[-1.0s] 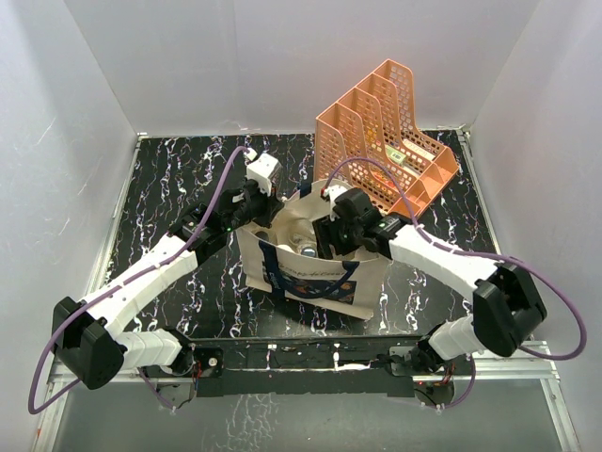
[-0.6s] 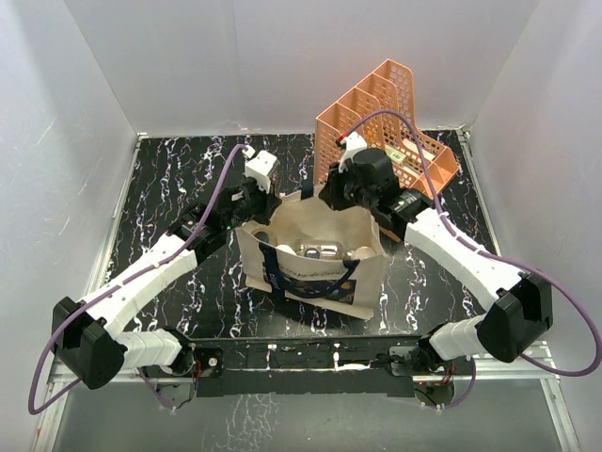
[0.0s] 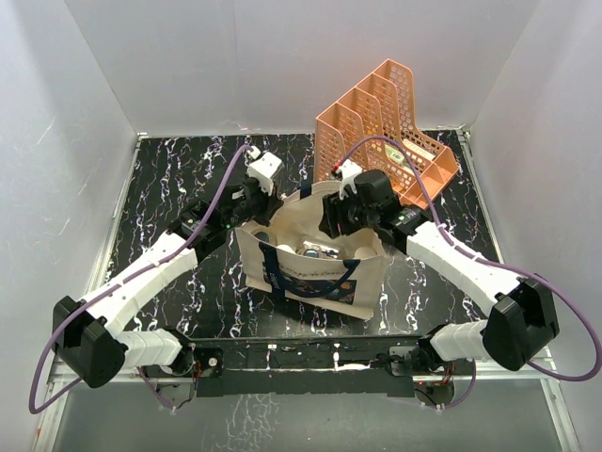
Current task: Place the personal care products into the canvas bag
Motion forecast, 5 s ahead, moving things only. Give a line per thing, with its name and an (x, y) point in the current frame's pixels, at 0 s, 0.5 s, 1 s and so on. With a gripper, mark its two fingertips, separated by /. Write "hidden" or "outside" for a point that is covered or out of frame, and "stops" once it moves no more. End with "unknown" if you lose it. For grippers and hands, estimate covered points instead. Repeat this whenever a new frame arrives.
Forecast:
canvas tote bag: (312, 255) (311, 255) (310, 254) (310, 256) (310, 259) (312, 256) (314, 251) (316, 251) (301, 235) (279, 210) (277, 209)
gray-capped bottle: (264, 245) (264, 246) (264, 246) (268, 246) (271, 249) (269, 248) (268, 245) (269, 244) (255, 231) (233, 214) (232, 212)
white-capped cream bottle: (286, 258) (286, 258) (286, 258) (288, 259) (291, 260) (290, 259) (289, 259) (290, 258) (276, 243) (256, 222) (255, 220)
clear bottle with dark cap: (311, 258) (311, 259) (311, 262) (312, 263) (313, 264) (313, 263) (312, 262) (312, 262) (298, 245) (278, 222) (277, 220)
shiny silver container: (321, 250) (322, 252) (320, 251) (320, 250) (321, 251) (320, 251) (321, 253) (322, 255) (309, 239) (290, 216) (289, 214)
beige bottle: (360, 262) hidden hidden (355, 261) (355, 260) hidden hidden (357, 265) (342, 245) (320, 216) (319, 214)
robot's left gripper: (283, 201)/(284, 202) (274, 215)/(274, 216) (277, 200)/(278, 201) (278, 201)/(279, 201) (277, 214)/(277, 214) (277, 204)/(278, 204) (271, 191)/(272, 192) (263, 186)/(264, 187) (237, 174)/(238, 175) (228, 162)/(229, 163) (206, 120)/(231, 126)
robot's right gripper: (320, 225)/(336, 218) (337, 245)/(350, 230) (336, 266)/(343, 247) (328, 298)/(329, 277) (333, 307)/(332, 286) (333, 275)/(341, 250) (354, 197)/(382, 172) (353, 218)/(375, 196) (328, 191)/(330, 188) (322, 159)/(325, 156) (315, 146)/(341, 123)

